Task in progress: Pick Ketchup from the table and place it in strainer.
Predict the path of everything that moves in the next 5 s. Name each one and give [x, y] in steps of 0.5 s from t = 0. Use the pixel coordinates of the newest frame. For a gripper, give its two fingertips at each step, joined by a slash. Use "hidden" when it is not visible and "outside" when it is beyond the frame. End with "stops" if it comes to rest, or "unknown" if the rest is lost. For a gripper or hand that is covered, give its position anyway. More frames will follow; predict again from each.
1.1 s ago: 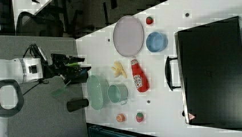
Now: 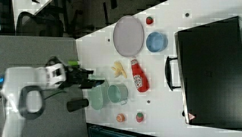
red ketchup bottle: [139, 76] [139, 76] [139, 76] [139, 76] [140, 76] [137, 76] [129, 79] [117, 82] [101, 86] [90, 89] [93, 91]
black robot gripper: [104, 81]/[93, 72] [118, 81]/[110, 76] [130, 80]/[124, 79] [140, 81]/[134, 79] [145, 80]/[139, 79] [144, 81]/[138, 80] [136, 85]/[130, 83] [123, 88]/[117, 87] [108, 92]/[102, 90] [95, 95]/[90, 94] [97, 97]/[92, 96]

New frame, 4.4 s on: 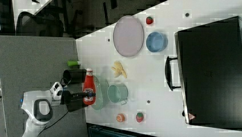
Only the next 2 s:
red ketchup bottle: [89, 89] [93, 90] [96, 92] [98, 93] [98, 93]
black robot gripper: [95, 95]/[90, 93] [96, 96]/[91, 95] [97, 98]/[93, 97] [95, 95]/[90, 93] [90, 86]/[84, 83]

